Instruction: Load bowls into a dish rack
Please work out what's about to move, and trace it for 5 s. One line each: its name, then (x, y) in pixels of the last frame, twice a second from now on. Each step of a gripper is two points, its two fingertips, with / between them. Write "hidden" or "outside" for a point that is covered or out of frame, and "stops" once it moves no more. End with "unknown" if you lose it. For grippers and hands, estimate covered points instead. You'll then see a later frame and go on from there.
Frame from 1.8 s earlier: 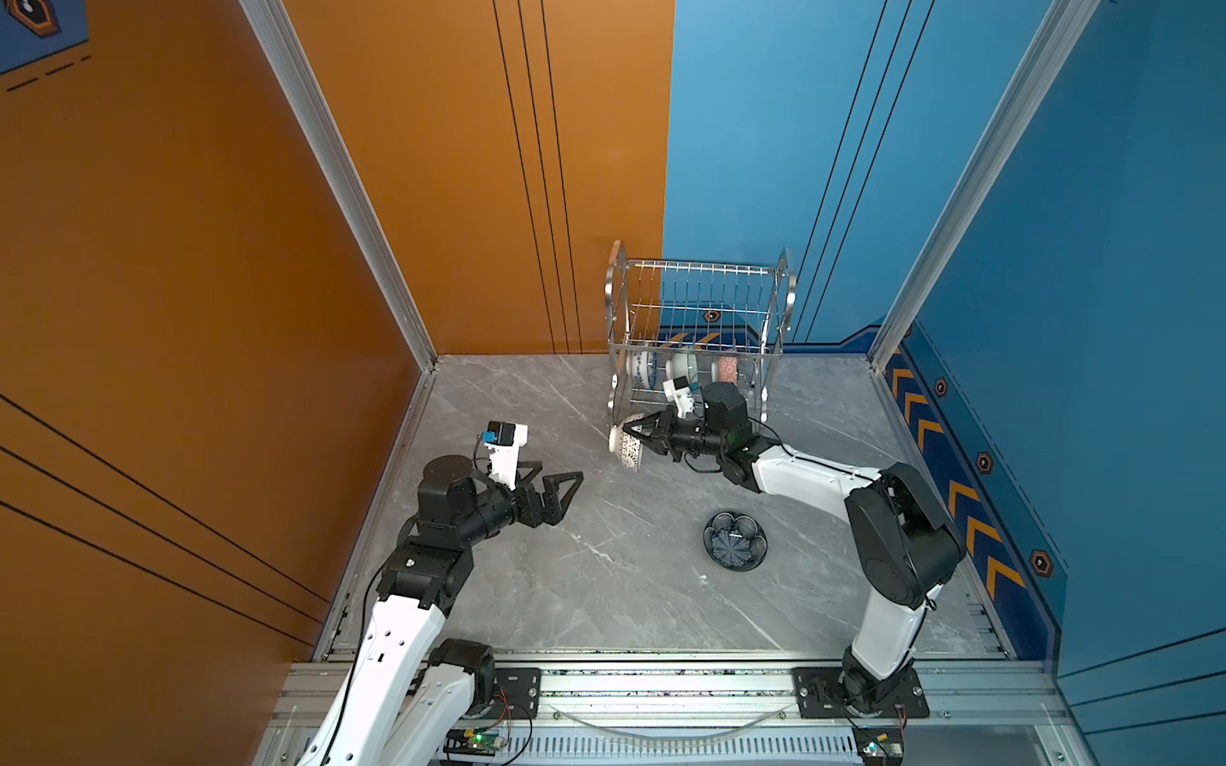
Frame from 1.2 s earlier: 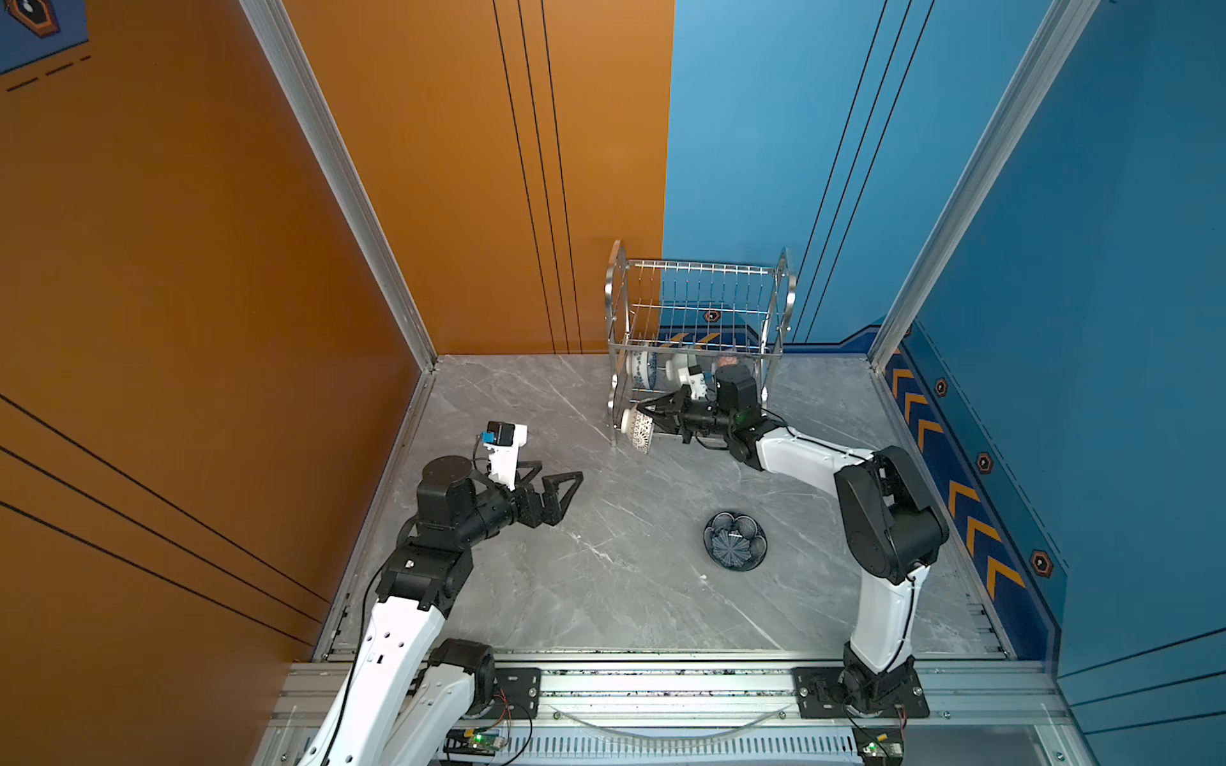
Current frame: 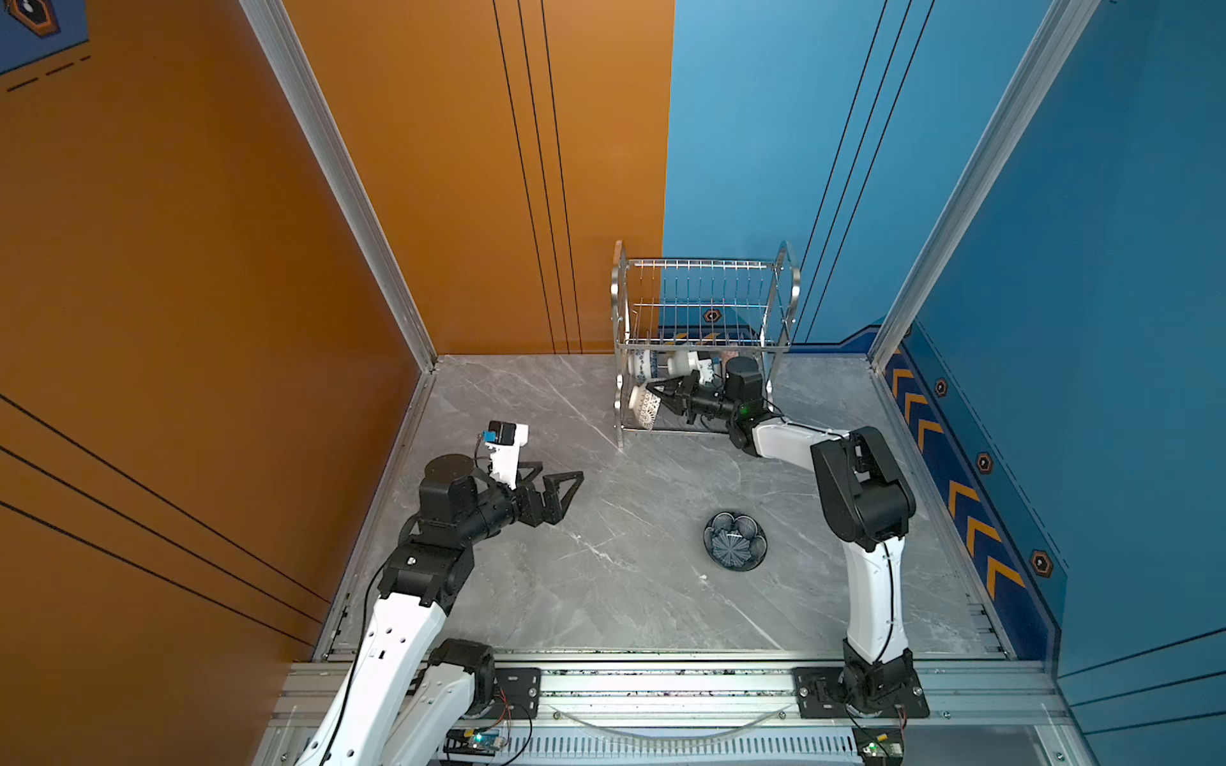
robot's right gripper: (648, 386)/(648, 387) (647, 387)/(647, 388) (652, 389)/(652, 390) (652, 392)/(653, 393) (653, 397)/(654, 397) (654, 403)/(657, 406) (656, 408)/(662, 412) (661, 404)/(666, 408) stops

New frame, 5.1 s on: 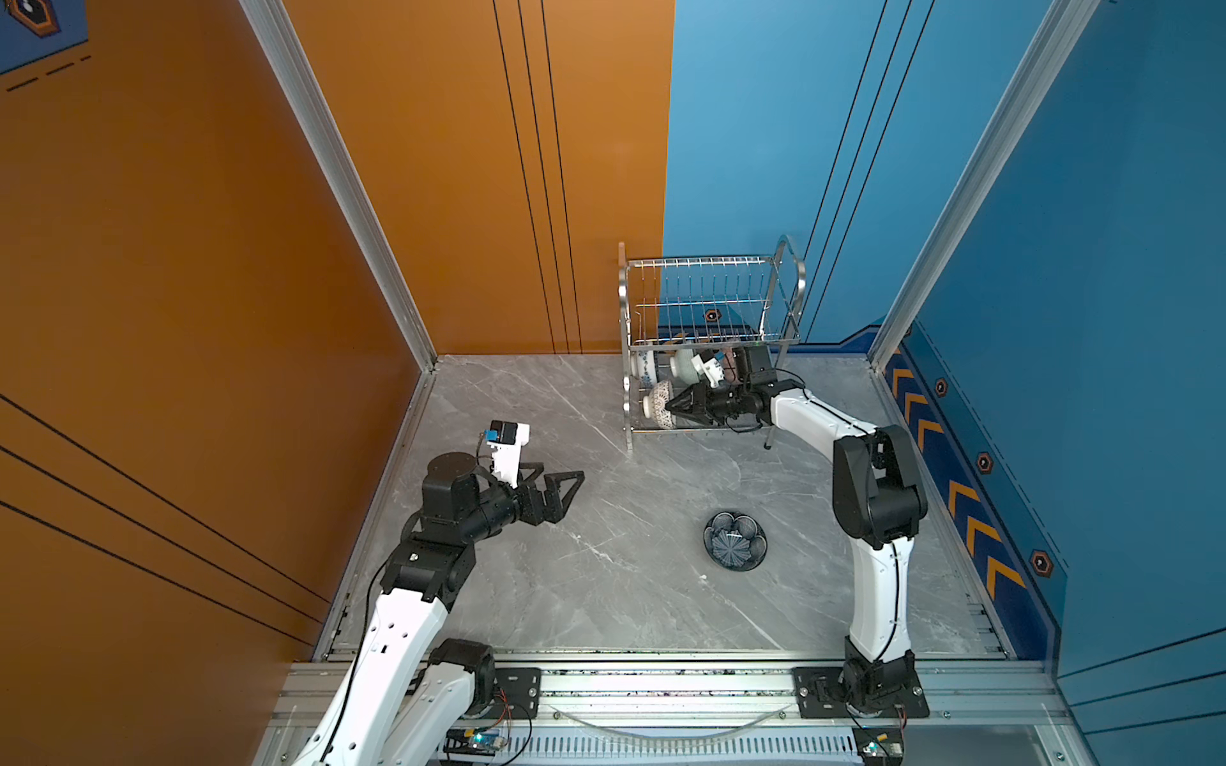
robot's left gripper: (544, 466)/(582, 476) (544, 467)/(582, 476) (544, 467)/(583, 476) (546, 468)/(583, 477) (571, 478)/(607, 494) (618, 508)/(658, 535) (655, 521)/(685, 533) (686, 520)/(709, 526) (700, 515)/(720, 519) (705, 520)/(723, 523) (712, 527)/(727, 530)
robot's right gripper: (667, 406)/(673, 410) (673, 408)/(678, 412) (685, 408)/(691, 412) (695, 413)/(707, 418) (701, 427)/(739, 421) (753, 447)/(793, 444) (745, 465)/(792, 463) (745, 506)/(795, 501) (749, 522)/(800, 516) (756, 527)/(807, 519) (760, 528)/(811, 520)

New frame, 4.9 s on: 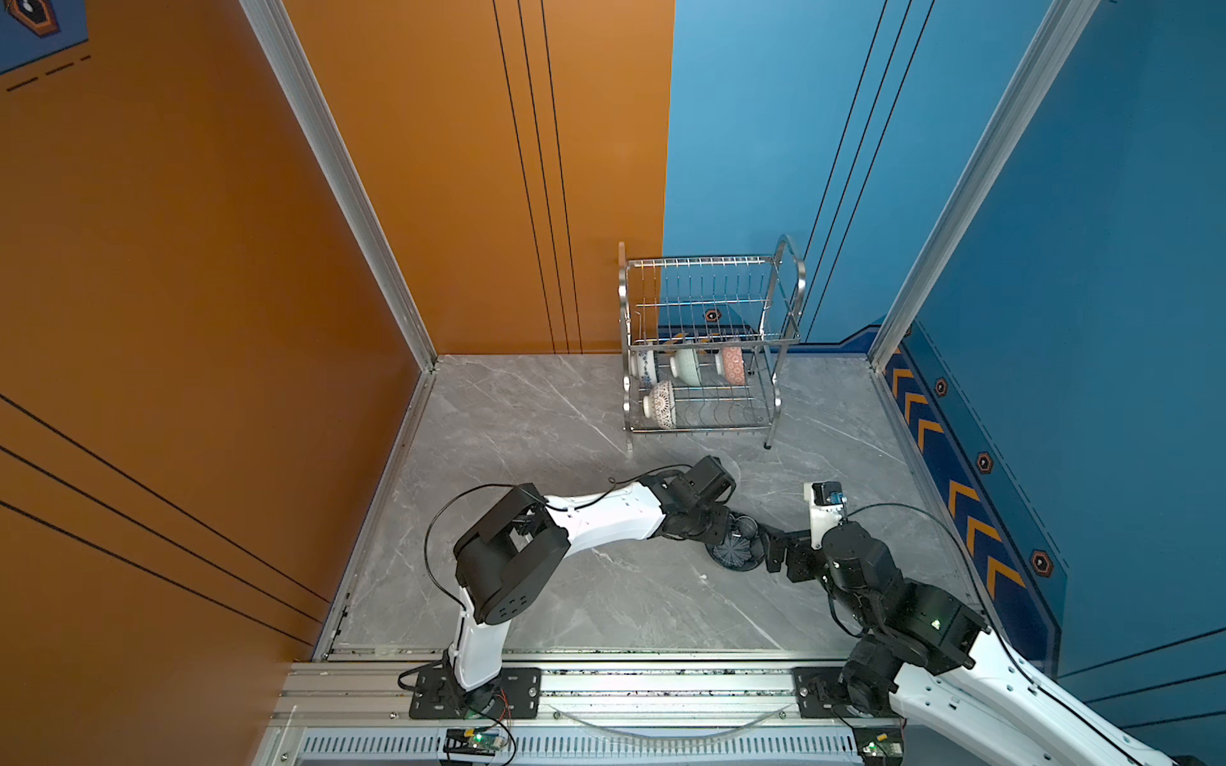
bowl with dark blue floral interior: (736, 540) (738, 542) (739, 542) (739, 541) (738, 539) (699, 514) (655, 509) stops
robot's left gripper: (711, 528)/(726, 532) (714, 526)/(728, 529) (713, 528)/(727, 532) (715, 534)/(723, 536) (715, 535)/(719, 536) (676, 510)/(680, 511) (632, 503)/(635, 504) stops
robot's right gripper: (760, 527)/(811, 520) (758, 533)/(808, 525) (759, 533)/(809, 525) (758, 534)/(808, 525) (756, 536)/(806, 526) (751, 540)/(801, 528) (718, 550)/(761, 521) (705, 562)/(731, 520) (694, 570)/(708, 529) (677, 571)/(682, 535) (676, 568)/(678, 534)

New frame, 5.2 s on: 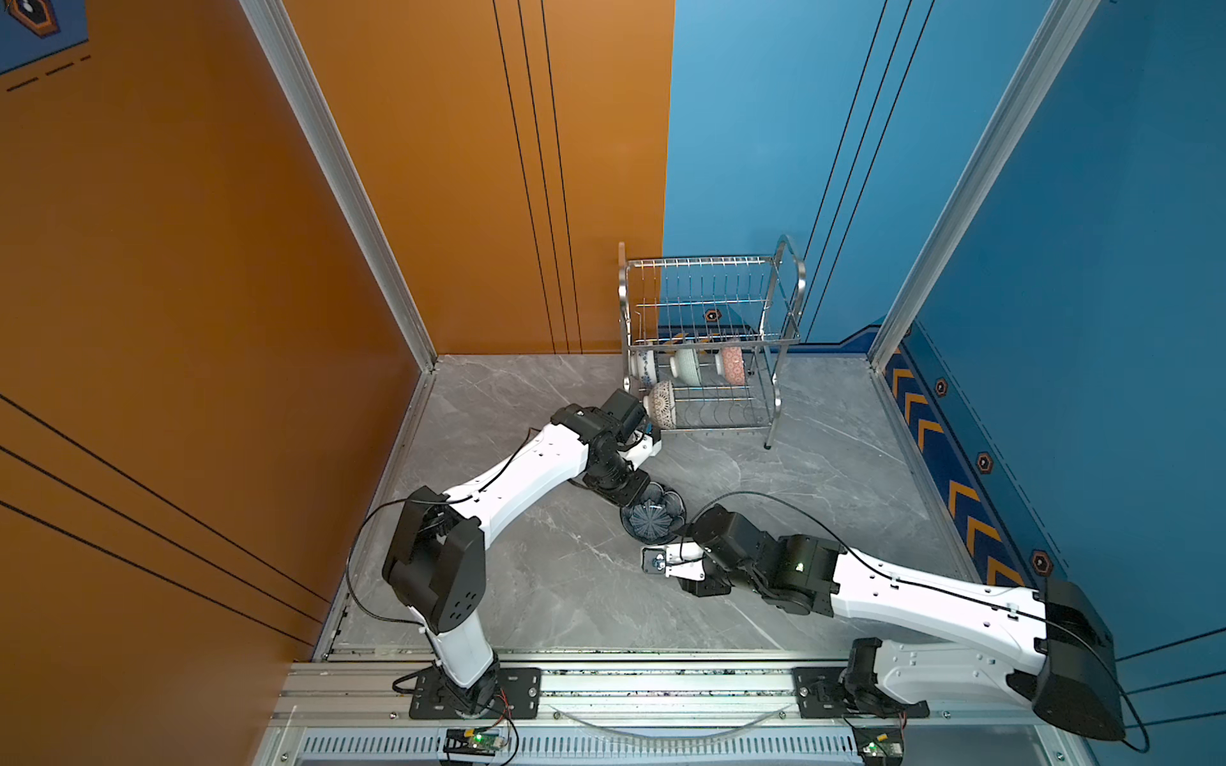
bowl with dark blue floral interior: (653, 513) (653, 513) (653, 514) (653, 515) (653, 515) (655, 519) (657, 523) (661, 526) (666, 528) (674, 530) (680, 529)
robot's left gripper: (632, 501)/(635, 503) (634, 502)/(637, 504) (634, 503)/(638, 505) (634, 504)/(638, 506) (635, 505)/(638, 506) (638, 509)/(641, 511) (640, 511)/(644, 514) (638, 509)/(652, 519) (638, 508)/(652, 518) (628, 483)/(653, 498) (604, 455)/(643, 473)
robot's right gripper: (674, 566)/(675, 534) (669, 561)/(667, 535) (669, 559)/(667, 536) (668, 552)/(665, 535) (667, 548)/(665, 536) (666, 552)/(664, 544) (666, 557)/(665, 553) (670, 558)/(669, 554) (673, 562)/(672, 558) (678, 566)/(677, 562) (686, 564)/(685, 560)

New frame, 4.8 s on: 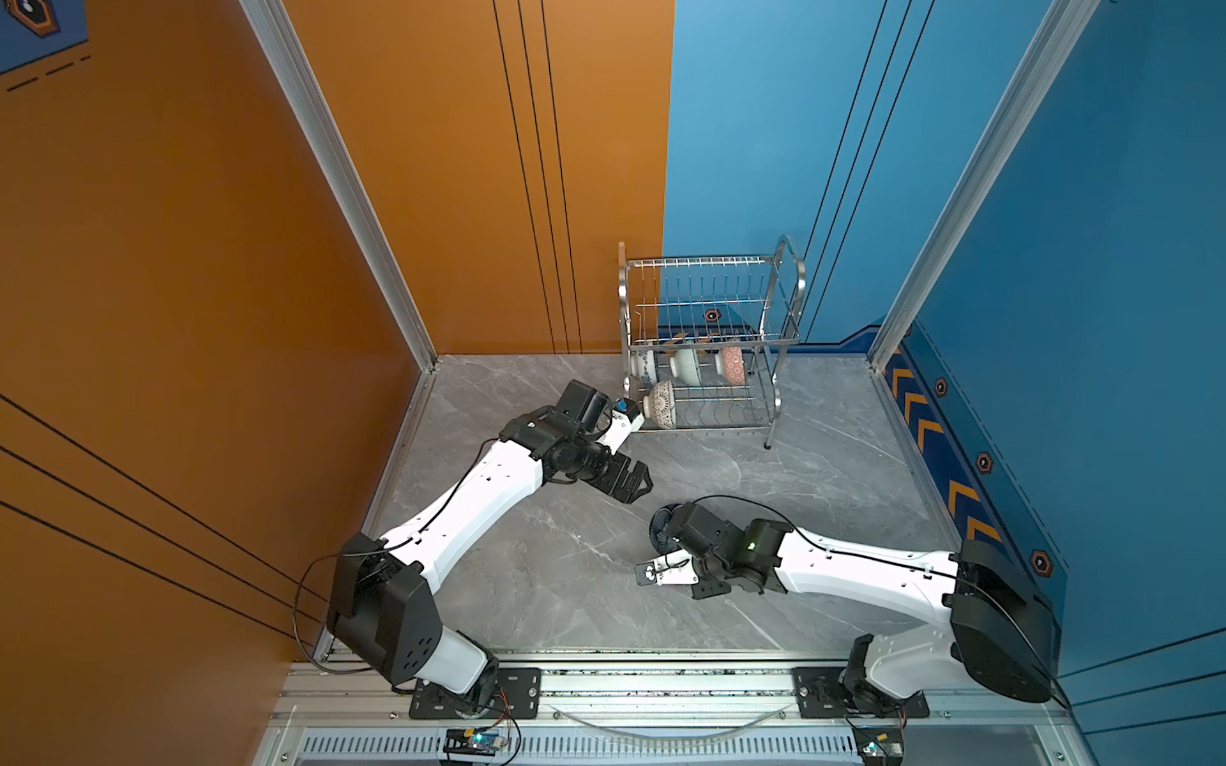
bowl with dark blue floral interior: (678, 530) (684, 527) (692, 521) (698, 517) (699, 515) (703, 504) (705, 490) (703, 489) (705, 485) (705, 473) (705, 468)
robot's right gripper: (683, 566)/(682, 562) (688, 563)/(688, 559) (690, 553)/(690, 549) (690, 549)/(691, 545) (687, 541)/(688, 538) (691, 522)/(692, 520) (693, 496)/(695, 495) (692, 489)/(693, 489) (698, 474)/(700, 475) (699, 454)/(700, 455) (699, 454)/(700, 455)

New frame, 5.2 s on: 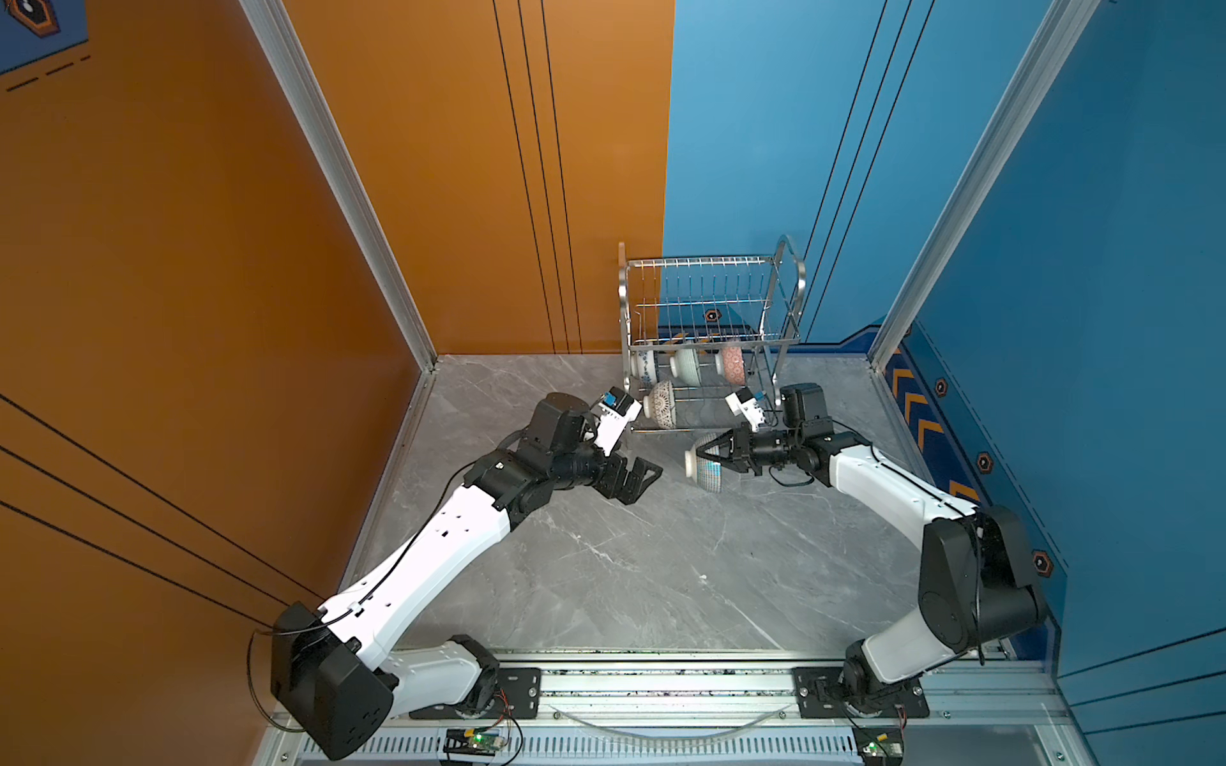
bowl with dark blue floral interior: (705, 467) (706, 465) (707, 462) (703, 451) (699, 440) (699, 424) (699, 411) stops
robot's right gripper: (699, 453)/(700, 454) (701, 447)/(702, 448) (701, 448)/(702, 449) (700, 444)/(701, 445) (695, 428)/(696, 429) (696, 413)/(697, 414) (697, 398)/(697, 399) (696, 392)/(697, 394) (695, 393)/(696, 394) stops

